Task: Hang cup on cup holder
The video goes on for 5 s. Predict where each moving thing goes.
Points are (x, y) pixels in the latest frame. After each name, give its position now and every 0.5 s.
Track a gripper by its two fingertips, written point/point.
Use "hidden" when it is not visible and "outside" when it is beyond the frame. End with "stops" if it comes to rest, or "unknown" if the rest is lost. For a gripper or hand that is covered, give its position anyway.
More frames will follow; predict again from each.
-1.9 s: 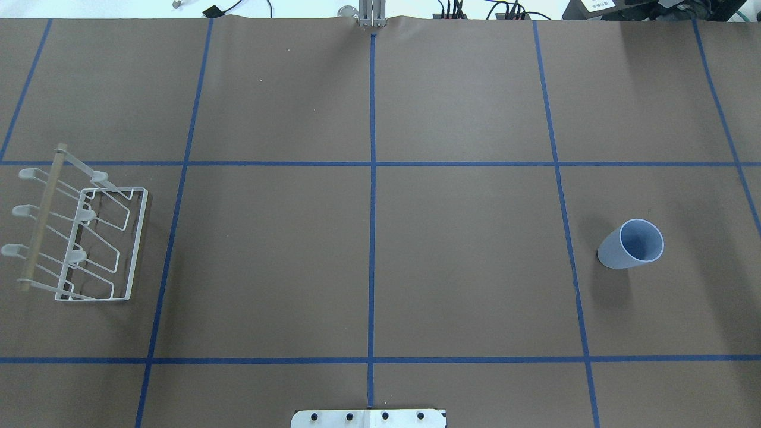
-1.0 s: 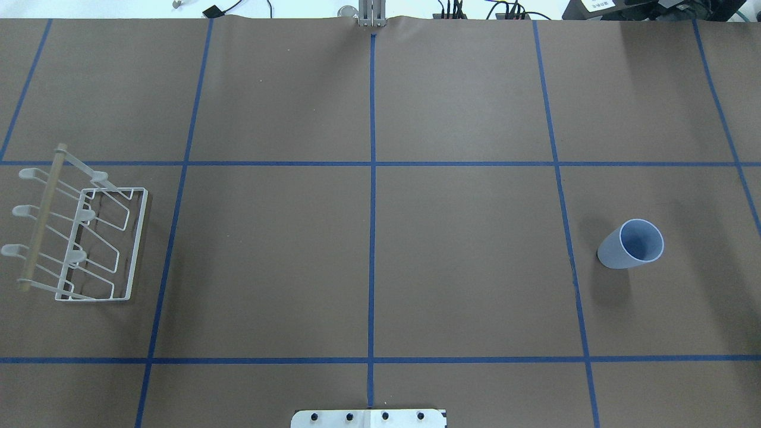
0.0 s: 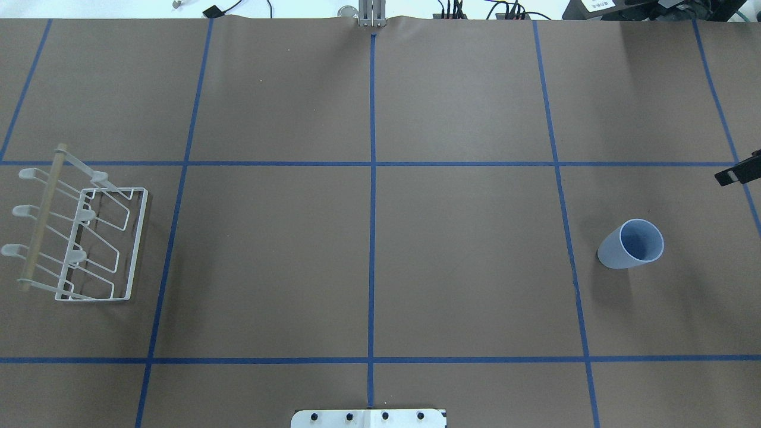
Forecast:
light blue cup: (630, 245) (630, 245) (630, 245) (632, 246) (626, 228) (584, 180) (529, 148) (489, 147) (430, 173) (379, 206) (354, 210)
left gripper: outside outside outside outside outside outside outside outside (120, 61)/(102, 92) (188, 99)/(178, 144) (221, 126)/(211, 174)
right gripper: outside outside (643, 237)/(649, 244) (649, 237)/(654, 242) (645, 217)/(648, 222) (604, 170)/(608, 174) (553, 143)/(557, 146) (518, 146)/(522, 148) (461, 174)/(464, 175) (417, 208)/(421, 209) (395, 215)/(399, 216)

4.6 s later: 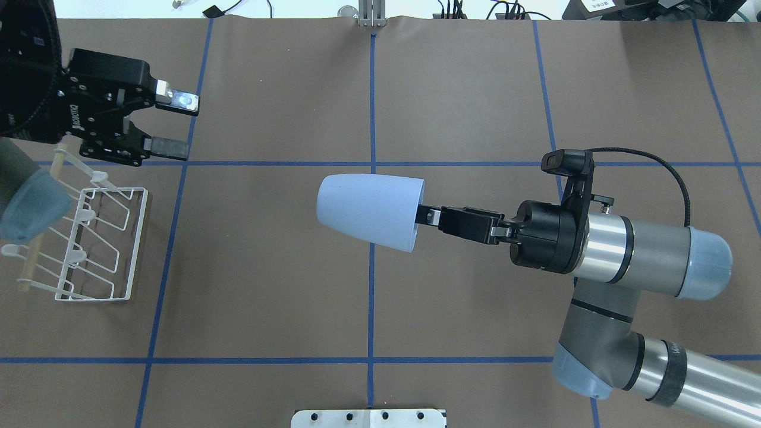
light blue cup: (372, 210) (351, 210) (330, 209) (317, 209) (308, 210) (302, 211) (299, 211) (292, 208) (244, 158) (203, 117) (173, 99)
left gripper: (197, 105)/(188, 151) (224, 129)/(215, 178) (251, 153)/(242, 204) (267, 168)/(258, 220) (274, 175)/(266, 223) (276, 180)/(268, 224) (275, 183)/(266, 224) (270, 181)/(261, 219) (223, 132)/(213, 171) (187, 93)/(172, 127) (163, 78)/(144, 106)
right gripper: (411, 213)/(415, 214) (393, 215)/(396, 217) (374, 218)/(378, 220) (361, 219)/(365, 221) (351, 220)/(354, 222) (358, 220)/(362, 222) (379, 219)/(383, 222) (403, 216)/(406, 219) (454, 179)/(458, 181) (532, 142)/(534, 146) (630, 131)/(631, 137)

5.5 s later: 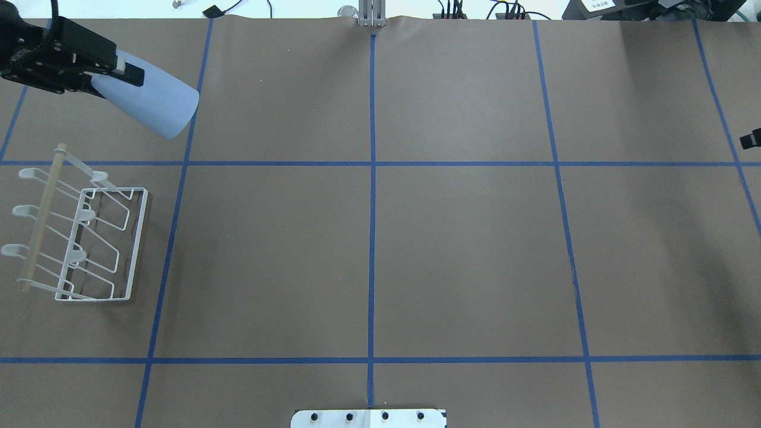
light blue cup: (147, 93) (115, 115) (78, 154) (79, 154) (85, 153) (91, 158) (101, 164) (114, 171) (116, 176) (118, 180) (121, 183)
left gripper: (144, 77)/(120, 97) (118, 105)/(95, 114) (84, 150)/(66, 151) (87, 150)/(68, 151) (93, 149)/(74, 150) (101, 154)/(82, 155) (112, 159)/(93, 159) (124, 166)/(105, 166) (127, 172)/(108, 172) (130, 173)/(106, 170) (113, 162)/(86, 156)

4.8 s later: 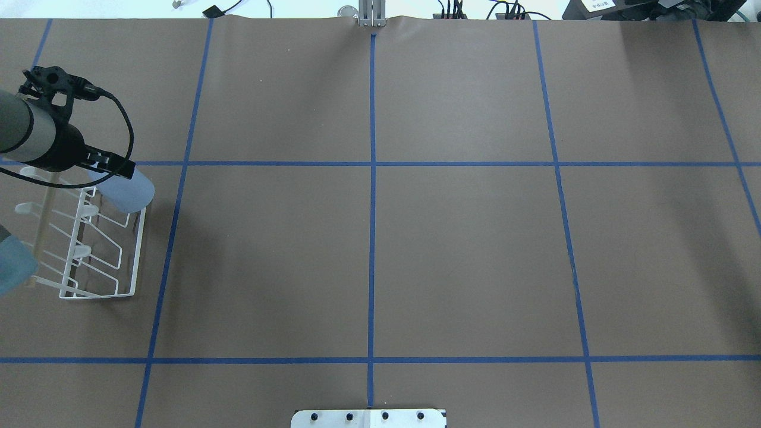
left gripper: (134, 171)/(105, 165) (78, 147)/(55, 140) outside outside outside outside outside outside outside outside outside

